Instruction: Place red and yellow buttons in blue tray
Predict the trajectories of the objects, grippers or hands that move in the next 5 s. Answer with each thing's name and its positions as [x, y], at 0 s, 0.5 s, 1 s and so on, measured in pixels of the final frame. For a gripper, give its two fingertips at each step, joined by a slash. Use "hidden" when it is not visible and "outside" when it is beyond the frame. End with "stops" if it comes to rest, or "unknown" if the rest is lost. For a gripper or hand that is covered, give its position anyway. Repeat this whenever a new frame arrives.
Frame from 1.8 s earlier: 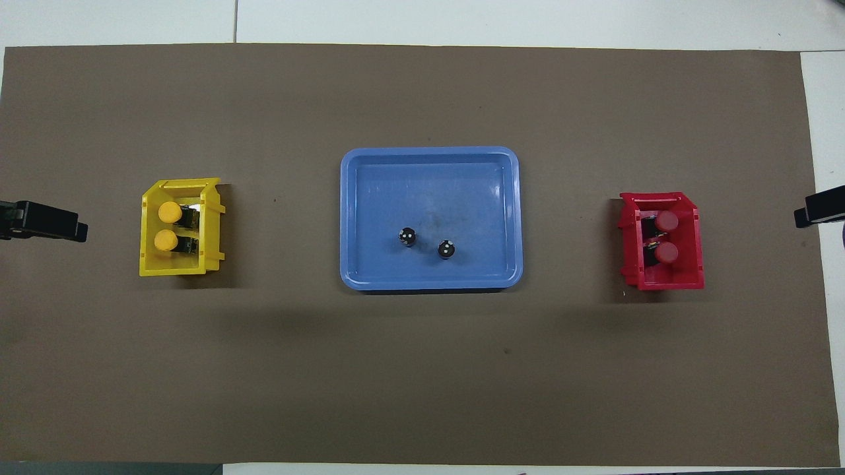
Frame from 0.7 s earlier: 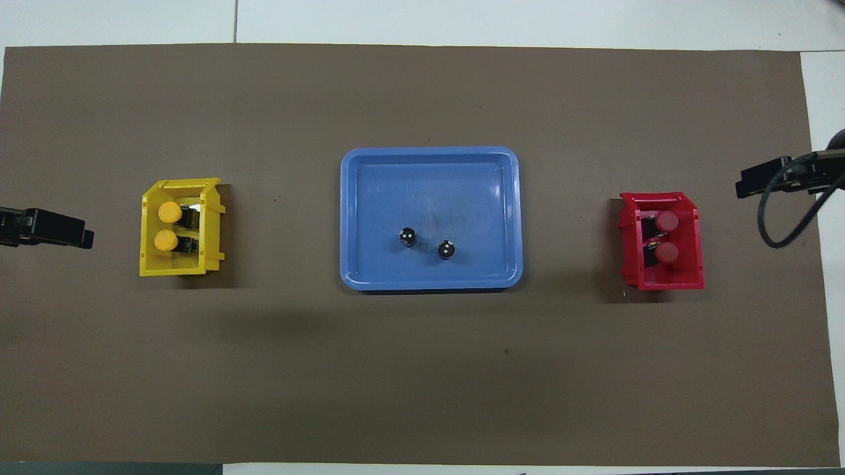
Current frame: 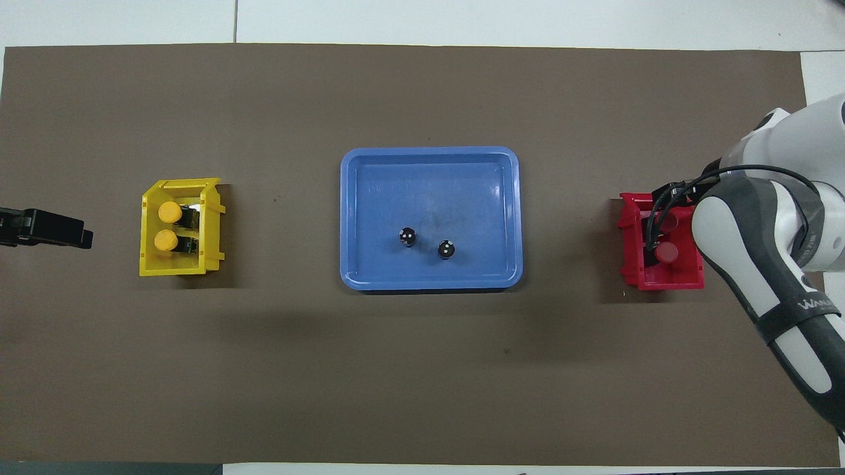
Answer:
red push button: [661, 223] [661, 223] [661, 223] [661, 223] hidden hidden hidden hidden hidden hidden [452, 193]
robot's left gripper: [82, 238]/[11, 237] [82, 238]/[11, 237] [81, 238]/[11, 237] [81, 238]/[11, 237] [82, 236]/[12, 238] [136, 224]/[74, 226] [159, 227]/[113, 227] [181, 236]/[139, 237] [186, 232]/[145, 233] [187, 235]/[149, 235] [188, 239]/[154, 239]
robot's right gripper: [700, 201]/[656, 204] [685, 208]/[650, 211] [678, 217]/[645, 219] [668, 222]/[648, 224] [677, 201]/[656, 203] [581, 167]/[558, 168] [465, 173]/[444, 170] [460, 179]/[440, 176] [461, 191]/[440, 189] [475, 182]/[434, 179] [605, 154]/[557, 155]

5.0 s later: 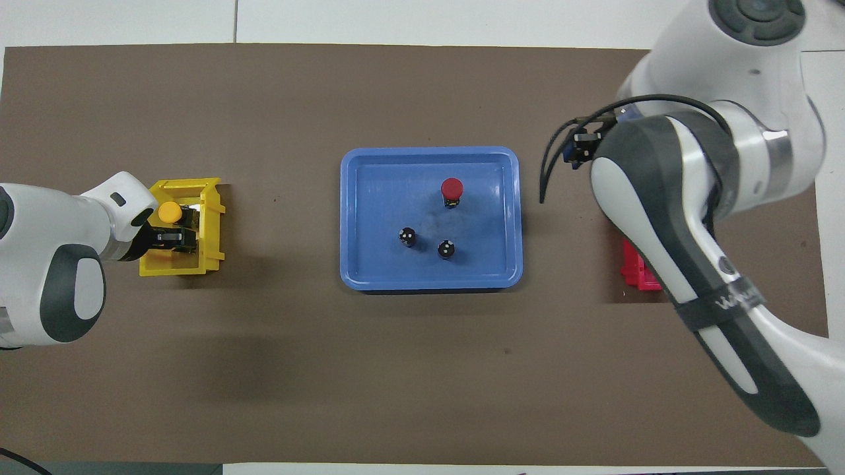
red push button: hidden [661, 253] [661, 253] [661, 253] [661, 253] [662, 245] [665, 212] hidden hidden hidden hidden
yellow push button: [174, 241] [171, 241] [143, 219] [278, 192] [365, 188] [402, 190] stops
robot's left gripper: [188, 239]/[154, 239] [177, 236]/[155, 237] [139, 211]/[112, 215] [316, 174]/[292, 180] [399, 180]/[378, 186] [409, 180]/[389, 186] [417, 169]/[375, 182] [275, 159]/[215, 168] [179, 180]/[126, 186] [179, 195]/[135, 201] [190, 209]/[147, 215]
robot's right gripper: [617, 158]/[570, 160] [695, 217]/[653, 225] [689, 236]/[651, 243] [680, 243]/[645, 250] [675, 249]/[644, 256] [670, 249]/[650, 253] [698, 214]/[675, 219] [577, 181]/[552, 182] [511, 179]/[489, 179] [505, 183]/[484, 183] [505, 188]/[481, 188]

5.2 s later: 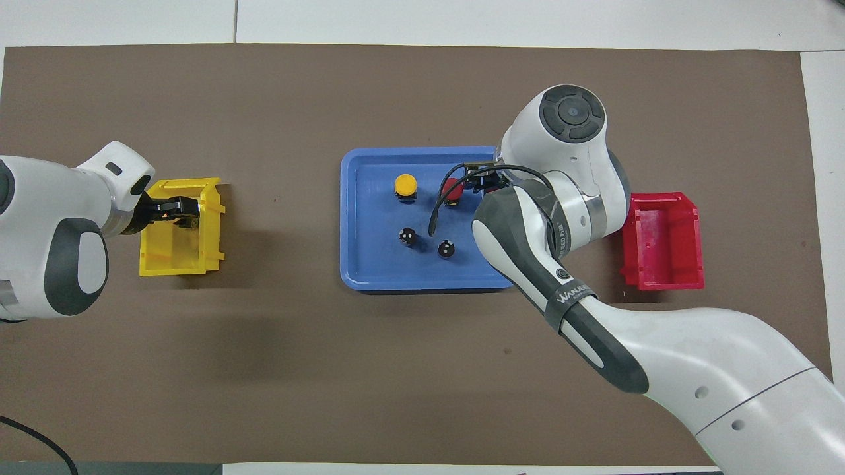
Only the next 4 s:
yellow push button: [177, 214] [177, 214] [177, 214] [168, 207] [196, 194] [318, 193] [368, 190] [373, 185] [370, 180]
robot's left gripper: [190, 209]/[149, 215] [187, 208]/[152, 212] [180, 206]/[149, 211] [180, 207]/[159, 210] [186, 159]/[160, 166] [353, 185]/[330, 190] [375, 177]/[355, 183] [375, 172]/[351, 180] [333, 156]/[282, 168]
robot's right gripper: [512, 186]/[476, 186] [548, 172]/[496, 171] [701, 170]/[635, 159] outside/[785, 189] outside/[809, 205] outside/[810, 213] stops

